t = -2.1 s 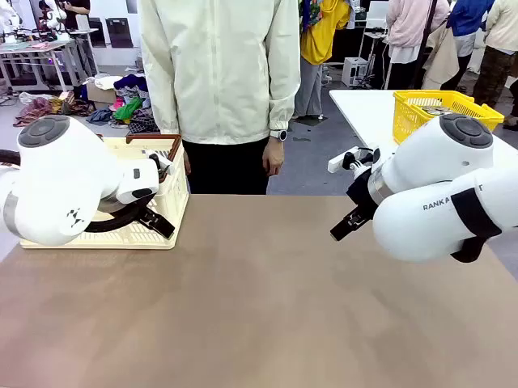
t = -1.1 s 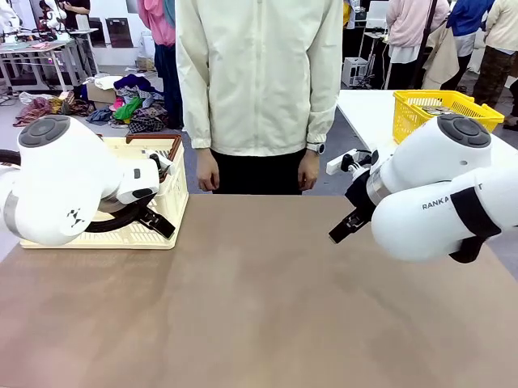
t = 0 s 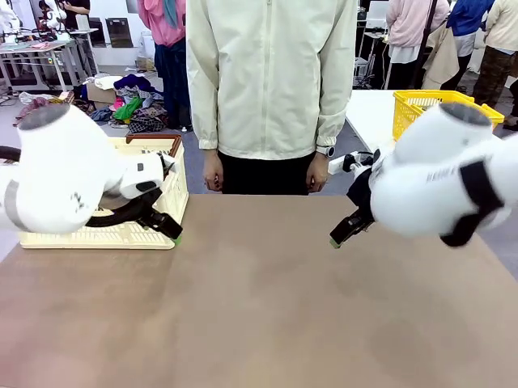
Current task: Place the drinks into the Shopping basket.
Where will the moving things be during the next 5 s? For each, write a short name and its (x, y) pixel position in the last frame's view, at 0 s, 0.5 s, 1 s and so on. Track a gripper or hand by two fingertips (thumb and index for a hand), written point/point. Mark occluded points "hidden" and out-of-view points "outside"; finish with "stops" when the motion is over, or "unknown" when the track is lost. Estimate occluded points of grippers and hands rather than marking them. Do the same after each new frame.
green soda can: hidden hidden (426, 125) (426, 125) (426, 125) (426, 125) (417, 134) (374, 175) (316, 240) (266, 298) (266, 298)
hand on the left: (221, 187)/(216, 190) (218, 182)/(214, 186) (211, 180)/(207, 184) (214, 184)/(210, 188) (243, 191)/(237, 195) (245, 191)/(239, 196) (243, 191)/(237, 196) (221, 189)/(216, 194) (205, 175)/(201, 179) (199, 162)/(196, 166) (205, 177)/(201, 181)
hand on the right: (308, 186)/(312, 192) (303, 185)/(307, 191) (297, 184)/(301, 189) (319, 160)/(325, 164) (384, 108)/(396, 104) (403, 108)/(416, 107) (410, 116)/(423, 119) (364, 161)/(380, 166) (301, 228)/(326, 234) (251, 265)/(283, 275) (285, 211)/(304, 222)
robot's left gripper: (175, 241)/(149, 226) (128, 147)/(103, 167) outside outside outside stops
robot's right gripper: (360, 228)/(333, 244) (432, 194)/(409, 179) outside outside outside stops

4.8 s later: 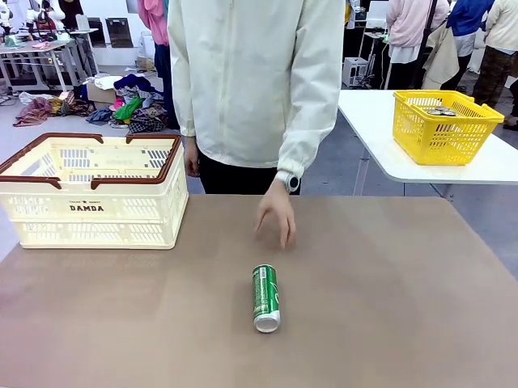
blue drink can: (432, 129) (432, 129) (432, 129) (432, 129) (432, 129) (432, 129) (432, 129) (434, 101) (414, 100) hidden hidden
hand on the left: (197, 172)/(194, 176) (215, 185)/(211, 189) (231, 185)/(227, 189) (229, 191)/(224, 195) outside outside outside outside outside outside outside
hand on the right: (256, 231)/(283, 247) (328, 181)/(335, 184) (302, 191)/(309, 195) (336, 193)/(341, 197) (311, 184)/(314, 190) (343, 158)/(350, 163) (415, 117)/(425, 118) (426, 88)/(438, 94) (395, 90)/(409, 93) (300, 161)/(308, 167) (212, 230)/(224, 245)
robot's left gripper: outside outside outside (109, 135)/(78, 166) (256, 226)/(213, 216) (273, 258)/(231, 237) (276, 253)/(231, 236) (281, 288)/(229, 284) (290, 282)/(240, 285) (300, 295)/(254, 300) (258, 249)/(213, 264)

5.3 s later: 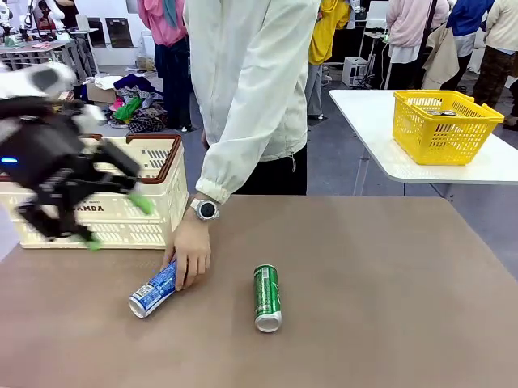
hand on the left: (208, 145)/(206, 149) (206, 162)/(203, 166) (214, 176)/(210, 180) (226, 182)/(221, 186) outside outside outside outside outside (212, 178)/(208, 183) (210, 179)/(206, 184)
hand on the right: (163, 268)/(179, 289) (235, 207)/(247, 219) (304, 181)/(310, 187) (320, 188)/(325, 193) (321, 192)/(326, 196) (321, 189)/(325, 193) (310, 182)/(315, 188) (299, 178)/(305, 184) (305, 177)/(309, 182) (306, 180)/(310, 185) (303, 187)/(307, 193)
robot's left gripper: (171, 217)/(125, 245) (166, 216)/(121, 245) (166, 216)/(121, 245) (119, 211)/(73, 247) (271, 298)/(221, 308) (319, 292)/(275, 289) (309, 291)/(266, 281) (289, 282)/(247, 278) (286, 294)/(244, 291) (288, 309)/(247, 307) (281, 310)/(256, 309)

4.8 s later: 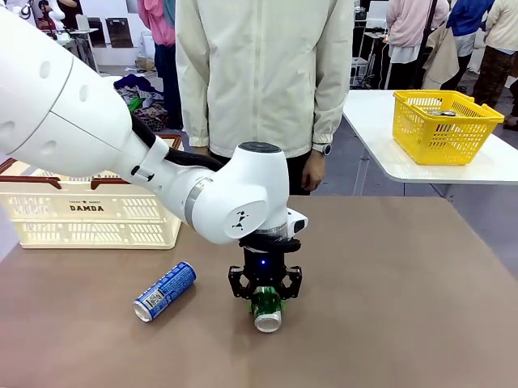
green soda can: (267, 299) (263, 281) (247, 253) (223, 234) (186, 202) (149, 169) (113, 137) (113, 131) (114, 136) (116, 150) (109, 163)
hand on the left: (210, 179)/(206, 184) (210, 179)/(206, 184) outside outside outside outside (185, 151)/(180, 158) (187, 154)/(182, 162) (189, 164)/(184, 171) (187, 164)/(182, 171) (209, 187)/(204, 190)
robot's left gripper: (283, 311)/(252, 310) (281, 300)/(257, 298) (256, 242)/(228, 240) (240, 237)/(211, 235) (237, 235)/(209, 234) (144, 177)/(123, 182) (135, 149)/(117, 160) (133, 140)/(115, 151) (135, 146)/(117, 154) (136, 162)/(120, 166) (127, 171)/(111, 174)

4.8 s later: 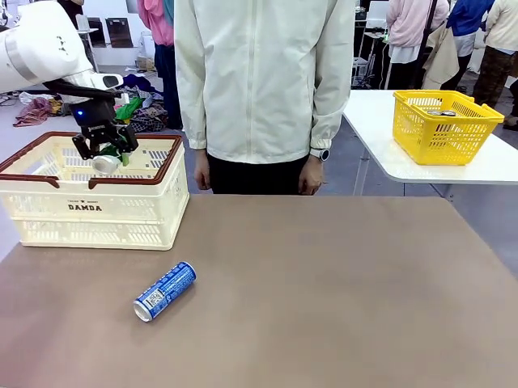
green soda can: (109, 156) (108, 175) (109, 206) (110, 211) (116, 214) (123, 216) (129, 217) (137, 217) (147, 217) (153, 217) (156, 217)
hand on the left: (208, 186)/(203, 189) (211, 188)/(206, 192) (213, 188)/(208, 192) (213, 188)/(208, 192) (212, 189)/(207, 192) (211, 189)/(206, 192) (211, 189)/(206, 192) (212, 189)/(207, 193) (213, 190)/(209, 194) (217, 191)/(211, 195) (221, 190)/(215, 194)
hand on the right: (299, 190)/(303, 195) (299, 190)/(303, 195) (301, 189)/(306, 194) (302, 189)/(307, 194) (301, 190)/(306, 194) (300, 190)/(305, 195) (301, 190)/(306, 195) (302, 190)/(307, 195) (304, 189)/(309, 194) (306, 188)/(311, 193) (309, 182)/(313, 187)
robot's left gripper: (129, 169)/(113, 172) (126, 184)/(110, 186) (128, 211)/(112, 212) (129, 213)/(112, 215) (133, 209)/(106, 212) (133, 186)/(101, 193) (87, 73)/(63, 105) outside outside stops

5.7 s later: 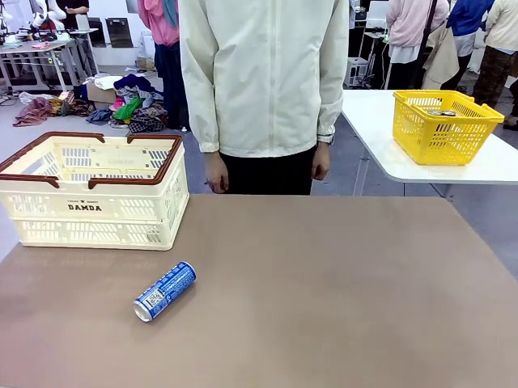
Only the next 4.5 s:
green soda can: (433, 129) (433, 129) (433, 129) (438, 96) (427, 149) (392, 260) (394, 288) stops
hand on the left: (226, 188)/(220, 192) (238, 190)/(232, 194) (242, 189)/(236, 193) (234, 187)/(229, 191) (224, 178)/(220, 182) (219, 163)/(216, 166) (221, 162)/(218, 165) (222, 178)/(218, 182) (226, 181)/(222, 185) (227, 187)/(223, 191)
hand on the right: (313, 175)/(316, 179) (365, 115)/(374, 115) (416, 109)/(432, 110) (431, 88)/(447, 83) (420, 139)/(443, 135) (382, 246)/(415, 252) (368, 248)/(398, 259) (337, 189)/(348, 196) (318, 182)/(322, 187) (325, 191)/(331, 196)
robot's left gripper: outside (8, 67)/(21, 141) (152, 237)/(120, 259) (149, 258)/(117, 270) (160, 257)/(125, 269) (173, 276)/(135, 282) (169, 279)/(133, 283) (172, 285)/(138, 285) (178, 291)/(145, 287) (181, 299)/(152, 290)

